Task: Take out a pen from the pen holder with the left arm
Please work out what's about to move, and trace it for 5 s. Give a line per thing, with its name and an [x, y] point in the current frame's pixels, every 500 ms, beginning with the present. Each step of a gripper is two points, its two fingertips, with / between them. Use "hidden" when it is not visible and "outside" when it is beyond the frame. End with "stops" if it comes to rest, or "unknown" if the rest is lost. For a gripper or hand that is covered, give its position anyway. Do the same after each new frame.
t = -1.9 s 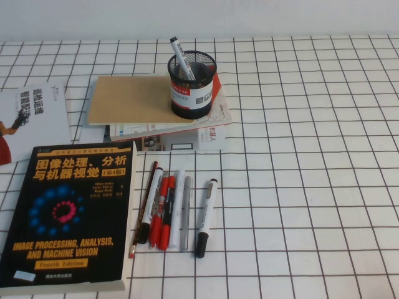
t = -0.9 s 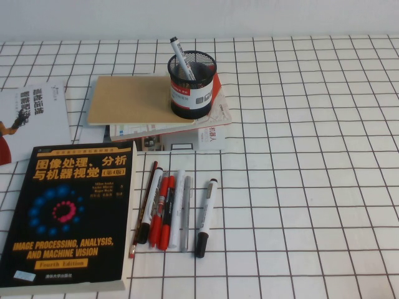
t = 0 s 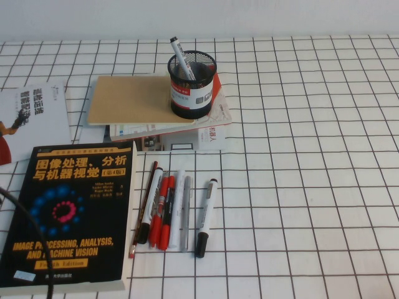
white marker with black cap: [187, 72] [187, 72] [187, 72] [187, 72] [187, 72] [187, 72] [186, 70] [182, 66] [162, 69] [127, 83] [130, 144]
black mesh pen holder: [192, 85] [192, 85] [192, 85] [192, 85] [192, 85] [192, 85] [193, 81] [189, 79] [183, 80] stops
black robot gripper: outside [26, 97]/[61, 94] [97, 40]/[129, 38] [140, 38]/[168, 35] [161, 41]/[187, 38] [166, 42]/[190, 39] [172, 39]/[188, 37] [171, 35]/[180, 34] [153, 36]/[162, 36] [124, 46]/[134, 47] [133, 106]/[144, 108]

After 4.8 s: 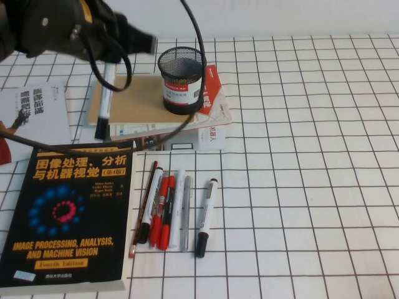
white marker with black cap: [107, 92] [161, 180] [192, 199] [196, 202] stops
black robot gripper: [107, 52]/[117, 54] [163, 146]/[174, 148] [189, 168]/[200, 169] [182, 158]/[196, 160] [157, 126]/[181, 128] [70, 155]/[107, 155] [23, 204]/[64, 202] outside outside outside outside

